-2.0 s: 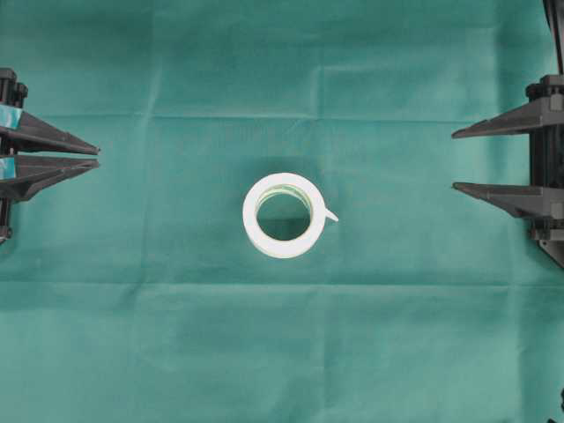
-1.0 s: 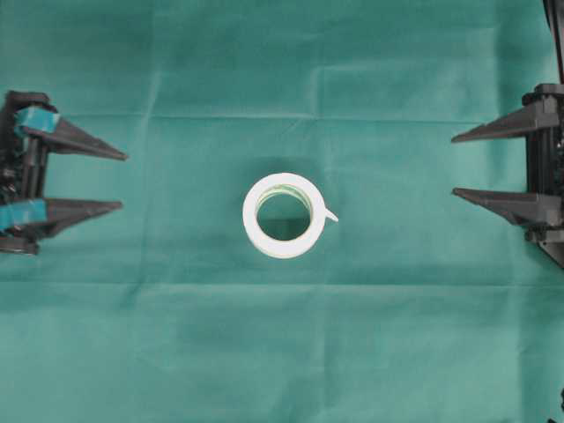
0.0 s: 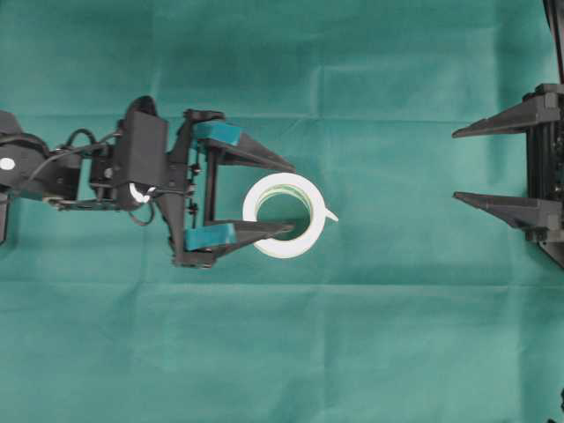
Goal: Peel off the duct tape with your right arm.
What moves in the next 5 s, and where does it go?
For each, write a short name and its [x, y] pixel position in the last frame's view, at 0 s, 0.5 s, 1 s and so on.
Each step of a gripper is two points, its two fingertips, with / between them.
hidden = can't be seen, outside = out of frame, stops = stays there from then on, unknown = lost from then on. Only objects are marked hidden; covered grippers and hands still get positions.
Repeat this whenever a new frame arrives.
white duct tape roll: [284, 215] [284, 215] [284, 215] [284, 215] [284, 215] [284, 215] [278, 214] [270, 210] [272, 193] [282, 178] [283, 179]
robot's left gripper: [295, 164]/[291, 236] [309, 180]/[306, 248] [291, 205]/[289, 268] [294, 213]/[292, 272] [290, 218]/[290, 273] [293, 221]/[293, 274] [290, 243]/[290, 256] [284, 241]/[284, 254] [284, 230]/[282, 245] [294, 218]/[291, 234] [296, 218]/[292, 234]
robot's right gripper: [461, 203]/[455, 136] [462, 203]/[455, 136] [462, 203]/[456, 135] [462, 203]/[455, 136] [462, 203]/[456, 136] [461, 204]/[455, 137] [461, 204]/[455, 137] [461, 204]/[455, 138] [461, 205]/[455, 139] [462, 210]/[454, 144] [426, 219]/[418, 156]

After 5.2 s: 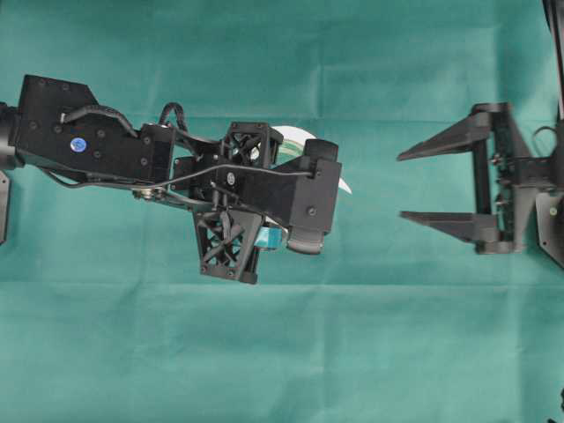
white duct tape roll: [283, 179] [283, 179] [283, 181] [283, 184] [282, 186] [281, 190] [278, 208] [276, 226] [277, 243] [282, 261] [293, 272]
robot's left gripper: [295, 218]/[292, 234] [295, 218]/[292, 234] [296, 219]/[293, 235] [295, 227]/[291, 243] [295, 227]/[291, 243] [291, 240]/[287, 256] [282, 261]/[277, 277] [279, 272]/[273, 288] [274, 292]/[268, 307] [268, 314]/[261, 328] [269, 323]/[261, 337]
robot's right gripper: [405, 222]/[398, 160] [355, 227]/[350, 167] [343, 222]/[339, 163] [337, 187]/[337, 180] [337, 187]/[337, 187] [337, 181]/[337, 181] [337, 177]/[337, 177] [338, 163]/[338, 163] [343, 157]/[343, 157] [356, 149]/[356, 149] [369, 144]/[369, 144]

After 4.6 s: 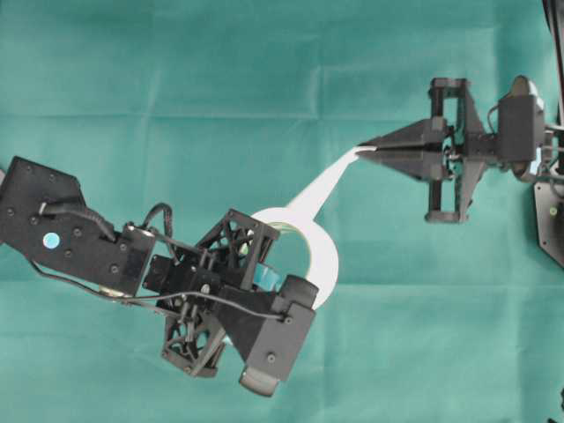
white duct tape roll: [283, 261] [294, 274] [304, 284] [311, 302] [314, 314] [303, 330] [286, 353] [291, 328] [296, 228] [281, 139] [278, 76]
robot's left gripper: [268, 314]/[261, 328] [270, 326]/[262, 340] [278, 338]/[268, 352] [281, 364]/[271, 377] [281, 364]/[271, 377] [282, 364]/[271, 377] [268, 394]/[257, 407] [275, 372]/[264, 385] [294, 266]/[286, 280] [282, 175]/[278, 189] [282, 115]/[278, 128]
robot's right gripper: [359, 149]/[359, 149] [369, 144]/[369, 144] [371, 146]/[371, 146] [371, 139]/[371, 139] [371, 139]/[371, 139] [371, 142]/[371, 142] [372, 157]/[377, 113] [383, 157]/[387, 114] [385, 167]/[387, 123] stops

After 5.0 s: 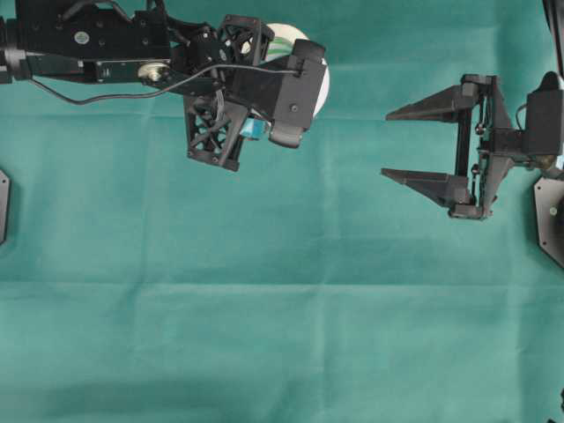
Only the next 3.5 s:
white duct tape roll: [278, 75] [282, 125] [285, 163] [280, 173] [280, 174] [280, 175] [283, 178] [287, 182]
robot's left gripper: [282, 114]/[278, 128] [293, 169]/[289, 182] [289, 198]/[286, 211] [285, 205]/[283, 217] [284, 208]/[283, 219] [284, 209]/[283, 221] [286, 201]/[282, 228] [286, 200]/[283, 224]
robot's right gripper: [385, 170]/[387, 126] [385, 172]/[387, 127] [385, 173]/[387, 128] [389, 171]/[390, 126] [389, 172]/[390, 127] [389, 176]/[390, 131] [389, 177]/[390, 132] [391, 181]/[391, 135]

